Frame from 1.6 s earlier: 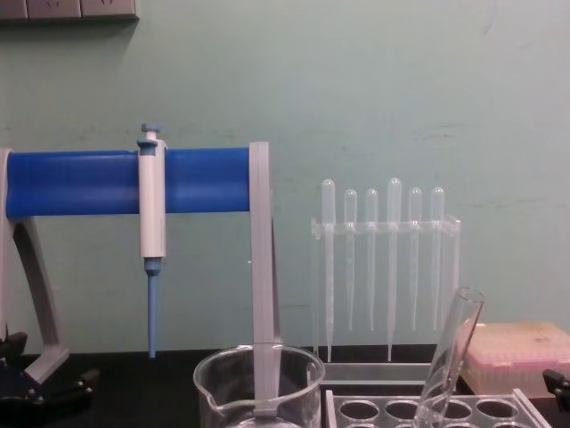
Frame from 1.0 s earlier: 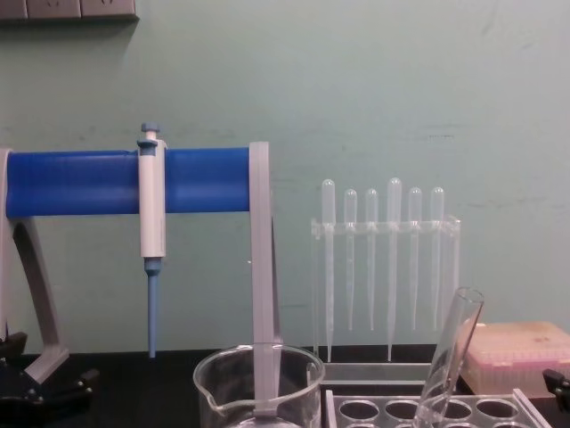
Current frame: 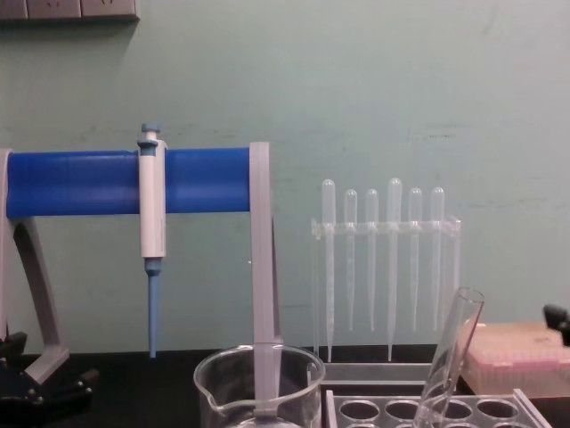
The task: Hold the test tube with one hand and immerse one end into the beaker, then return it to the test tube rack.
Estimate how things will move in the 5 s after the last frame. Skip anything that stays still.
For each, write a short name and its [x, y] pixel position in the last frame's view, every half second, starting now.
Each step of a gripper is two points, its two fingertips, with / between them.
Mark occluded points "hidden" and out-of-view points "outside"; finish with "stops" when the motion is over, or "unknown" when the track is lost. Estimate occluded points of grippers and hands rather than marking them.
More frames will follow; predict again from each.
glass test tube: [436, 398] [436, 398] [436, 398] [436, 398] [436, 398] [436, 398] [436, 397] [437, 395] [435, 344] [432, 290] [430, 276]
robot's right gripper: [555, 314]/outside outside [520, 406]/[558, 356] [435, 371]/[482, 330] [409, 367]/[459, 328] [410, 364]/[455, 329] [425, 352]/[445, 337] [432, 349]/[444, 340] [429, 303]/[438, 294] [419, 225]/[427, 218] [412, 195]/[419, 189]

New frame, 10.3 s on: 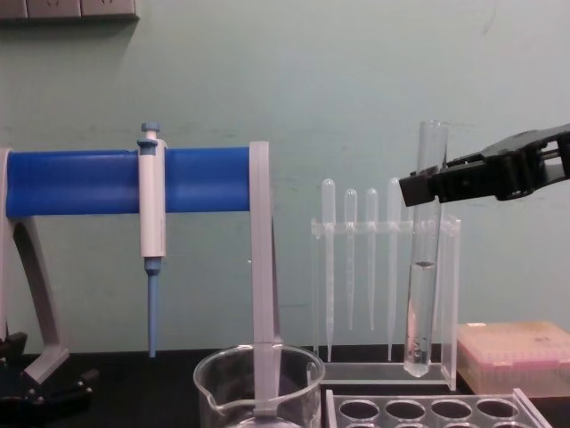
glass test tube: [425, 249] [425, 249] [418, 243] [374, 216] [281, 206] [271, 290] [269, 346] [268, 374] [268, 382] stops
robot's right gripper: [412, 194]/[420, 187] [412, 194]/[420, 187] [412, 194]/[420, 187] [352, 136]/[360, 133] [261, 142]/[271, 139] [256, 242]/[266, 235] [251, 294]/[261, 285] [252, 322]/[263, 313] [250, 334]/[260, 324] stops

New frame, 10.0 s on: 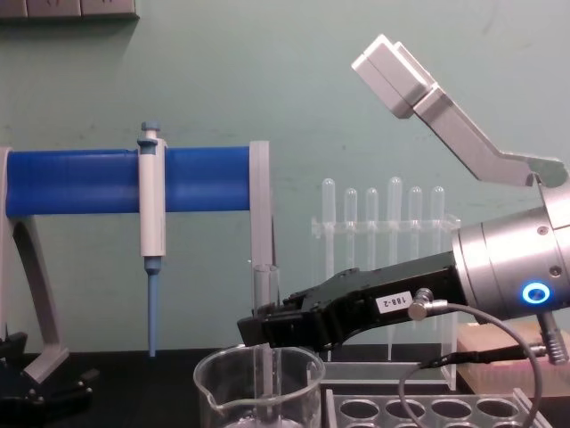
glass test tube: [267, 383] [267, 383] [267, 383] [267, 383] [267, 360] [286, 218] [379, 196] [444, 278] [436, 314] [428, 350] [428, 376]
robot's right gripper: [251, 332]/[260, 322] [251, 332]/[260, 322] [251, 332]/[260, 322] [251, 332]/[260, 322] [250, 299]/[260, 290] [276, 153]/[285, 148] [371, 136]/[377, 130] [433, 222]/[439, 214] [420, 256]/[427, 247] [417, 297]/[424, 288] [416, 331]/[423, 321]

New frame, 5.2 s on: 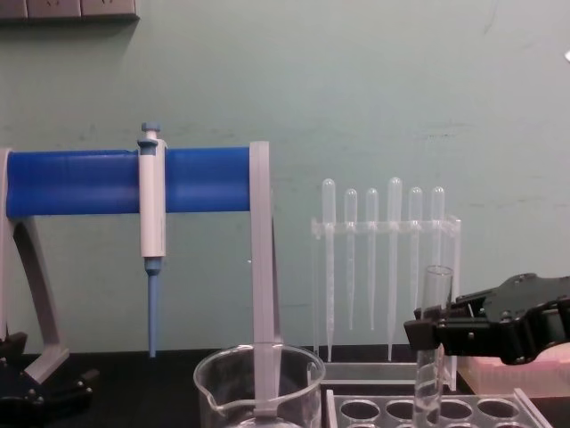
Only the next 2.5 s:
glass test tube: [428, 386] [430, 393] [427, 399] [425, 404] stops
robot's right gripper: [417, 337]/[424, 326] [413, 339]/[424, 322] [404, 306]/[431, 273] [500, 197]/[562, 182] outside outside

